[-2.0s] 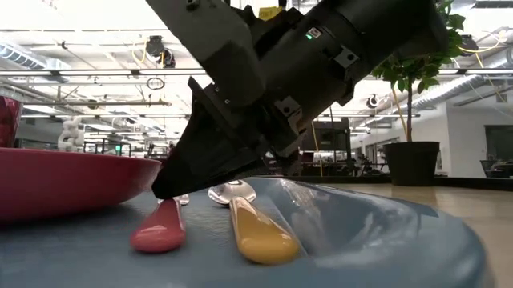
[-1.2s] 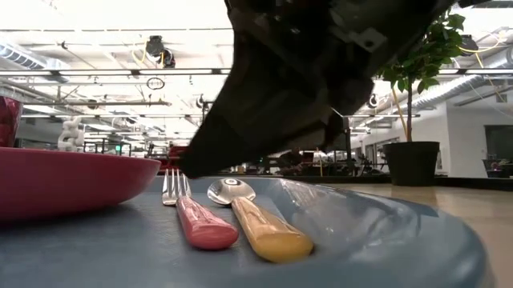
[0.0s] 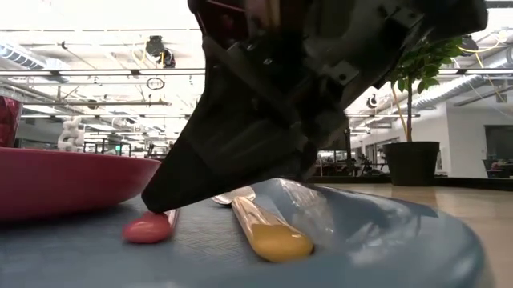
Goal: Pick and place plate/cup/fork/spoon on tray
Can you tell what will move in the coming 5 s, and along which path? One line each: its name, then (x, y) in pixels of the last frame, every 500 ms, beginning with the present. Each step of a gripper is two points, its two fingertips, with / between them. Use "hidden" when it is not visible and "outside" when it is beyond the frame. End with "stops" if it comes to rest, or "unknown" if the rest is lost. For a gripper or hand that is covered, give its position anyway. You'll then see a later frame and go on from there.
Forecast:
fork with pink handle: (159, 213) (161, 211) (161, 210) (161, 210) (161, 210) (160, 212) (157, 215) (153, 218) (152, 219) (147, 220) (142, 220)
robot's left gripper: outside outside outside (202, 62)/(204, 53) (195, 132)/(195, 132) (179, 176)/(179, 176) (186, 173)/(186, 173) (219, 150)/(219, 150) (192, 153)/(192, 153) (175, 168)/(175, 168) (183, 169)/(183, 169)
robot's right gripper: (163, 200)/(163, 200) (170, 31)/(170, 31) outside (349, 22)/(349, 22) (356, 19)/(356, 19) (357, 18)/(357, 18) (357, 18)/(357, 18) (357, 17)/(357, 17) (359, 16)/(359, 16) outside outside

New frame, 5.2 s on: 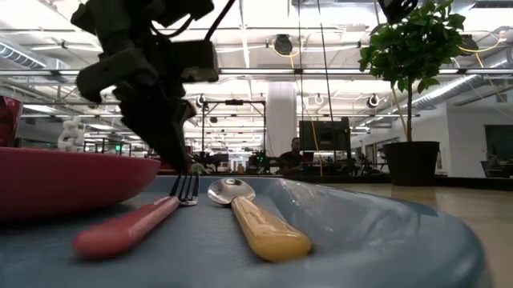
robot's left gripper: (188, 172)/(188, 172) (222, 152)/(222, 152) (230, 25)/(230, 25) outside (151, 39)/(151, 39) (153, 63)/(153, 63) (156, 66)/(156, 66) (158, 60)/(158, 59) stops
robot's right gripper: outside outside outside outside (394, 46)/(394, 46) (407, 67)/(407, 67) (391, 77)/(391, 77) (390, 74)/(390, 74) (402, 59)/(402, 59) (399, 71)/(399, 71) (398, 76)/(398, 76)

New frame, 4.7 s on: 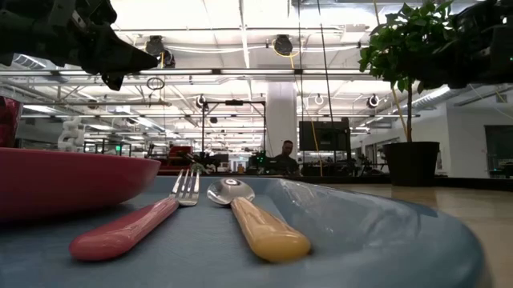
robot's left gripper: (158, 62)/(158, 62) (157, 62)/(157, 62) (155, 74)/(155, 73) (143, 79)/(143, 79) (140, 106)/(140, 106) (136, 96)/(136, 96) (125, 65)/(124, 65) (118, 53)/(118, 52) (117, 58)/(117, 58) (116, 61)/(116, 61) (117, 63)/(117, 63)

